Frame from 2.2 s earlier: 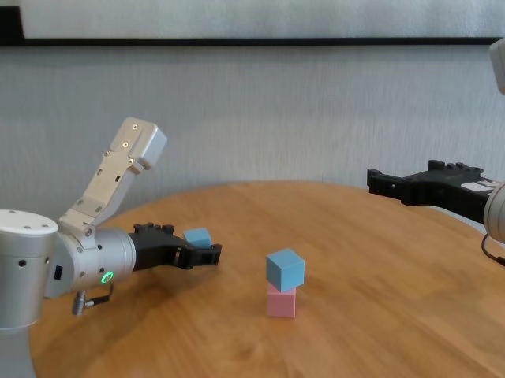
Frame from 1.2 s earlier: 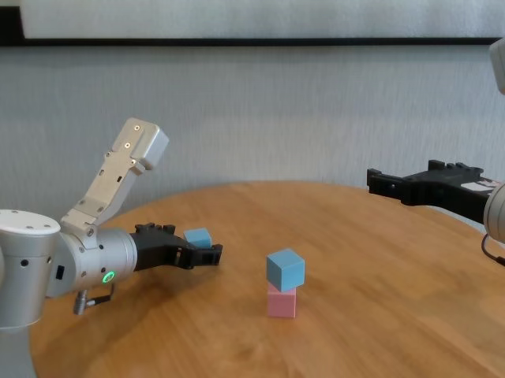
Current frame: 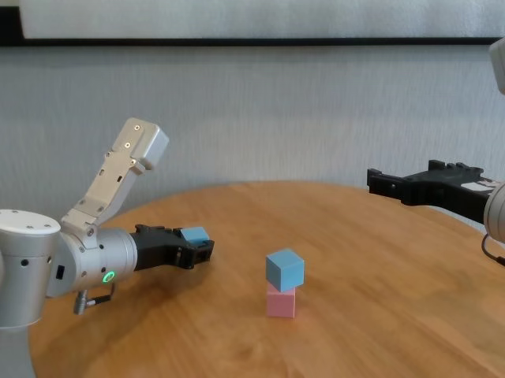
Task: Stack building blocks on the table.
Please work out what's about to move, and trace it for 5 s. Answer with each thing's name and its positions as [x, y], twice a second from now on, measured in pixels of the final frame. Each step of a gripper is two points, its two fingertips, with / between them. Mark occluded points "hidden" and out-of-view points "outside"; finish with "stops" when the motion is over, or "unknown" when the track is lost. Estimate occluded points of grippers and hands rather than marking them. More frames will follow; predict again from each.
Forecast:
light blue cube: [195, 241] [161, 235] [159, 237] [176, 238] [181, 237] [184, 238] [186, 234] [193, 216] [214, 212] [236, 208] [258, 204]
robot's left gripper: [178, 232]/[203, 242] [152, 229]/[176, 241] [140, 228]/[163, 241] [156, 231]/[180, 242] [164, 231]/[188, 242] [167, 231]/[191, 242] [170, 226]/[194, 237] [174, 204]/[199, 216] [207, 191]/[232, 205] [238, 195]/[263, 210] [243, 189]/[269, 206]

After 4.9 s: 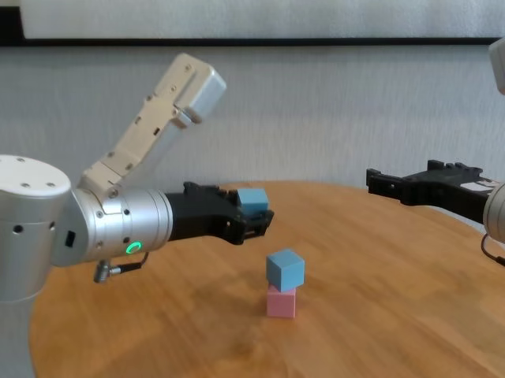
light blue cube: [253, 205] [278, 198] [294, 217] [297, 226] [292, 229] [286, 231] [282, 234] [282, 236] [282, 239] stops
robot's left gripper: [241, 191]/[267, 207] [261, 189]/[288, 207] [281, 205]/[308, 223] [282, 214]/[309, 232] [275, 219]/[302, 236] [268, 220]/[295, 236] [266, 222]/[293, 239] [267, 225]/[293, 242] [268, 228]/[294, 244] [266, 225]/[295, 243] [261, 216]/[302, 240]

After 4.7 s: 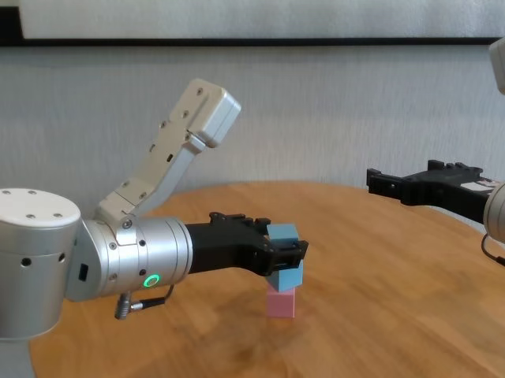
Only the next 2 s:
robot's left gripper: [265, 223]/[298, 242] [259, 209]/[304, 236] [236, 180]/[286, 209] [152, 169]/[201, 195] [109, 175]/[159, 199]

